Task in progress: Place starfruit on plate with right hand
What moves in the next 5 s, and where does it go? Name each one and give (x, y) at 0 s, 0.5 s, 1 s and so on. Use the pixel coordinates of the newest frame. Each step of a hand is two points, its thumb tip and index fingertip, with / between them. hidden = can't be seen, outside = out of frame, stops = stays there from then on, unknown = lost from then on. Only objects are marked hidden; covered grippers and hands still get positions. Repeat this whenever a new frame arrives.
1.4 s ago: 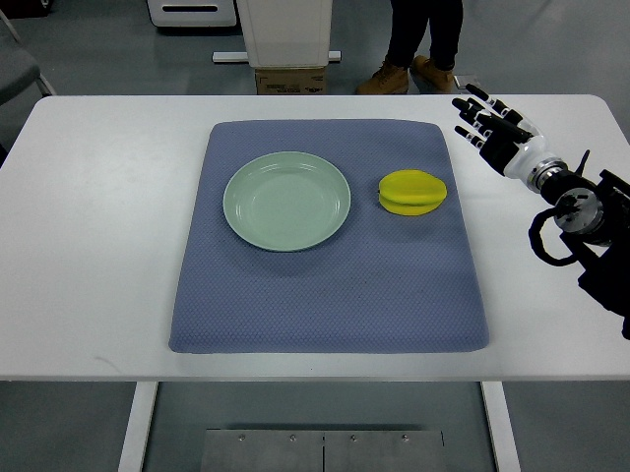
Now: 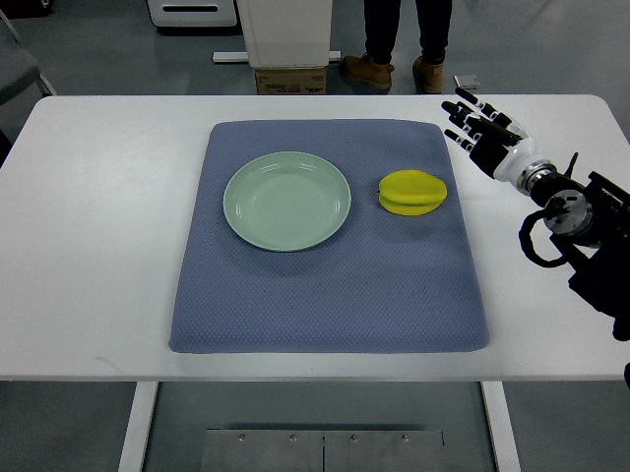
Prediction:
yellow starfruit: (412, 193) (412, 193) (412, 193) (412, 193) (412, 193) (412, 193) (412, 193) (412, 193) (411, 193) (404, 191) (397, 174)
black and white robot hand: (443, 104)/(457, 90) (449, 103)/(463, 87) (455, 101)/(470, 83) (460, 100)/(476, 79) (436, 137)/(445, 98) (422, 165)/(426, 120) (410, 192)/(410, 142) (401, 214)/(397, 161) (397, 218)/(392, 168) (390, 208)/(384, 169) (384, 184)/(379, 151)

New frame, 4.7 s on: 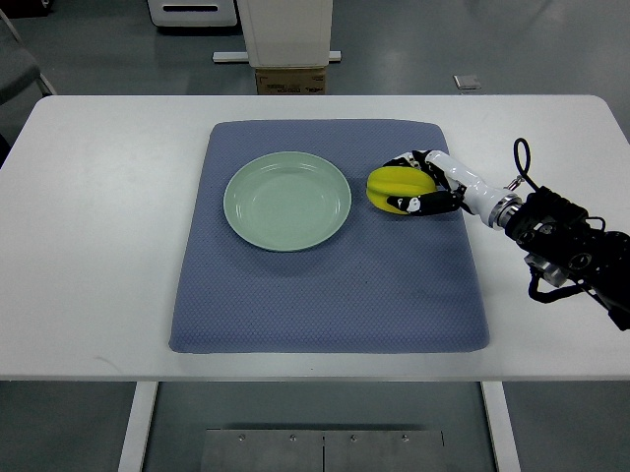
yellow starfruit: (401, 190) (395, 165) (384, 152) (328, 167) (298, 173) (297, 177) (301, 176) (307, 204) (307, 213) stops
black and white robot hand: (388, 201)/(383, 167) (382, 176)/(376, 142) (372, 162)/(365, 125) (315, 180)/(308, 142) (285, 186)/(278, 149) (283, 188)/(278, 152) (287, 187)/(283, 151) (293, 180)/(295, 127) (319, 143)/(335, 91) (378, 123)/(400, 83) (426, 109)/(450, 80)

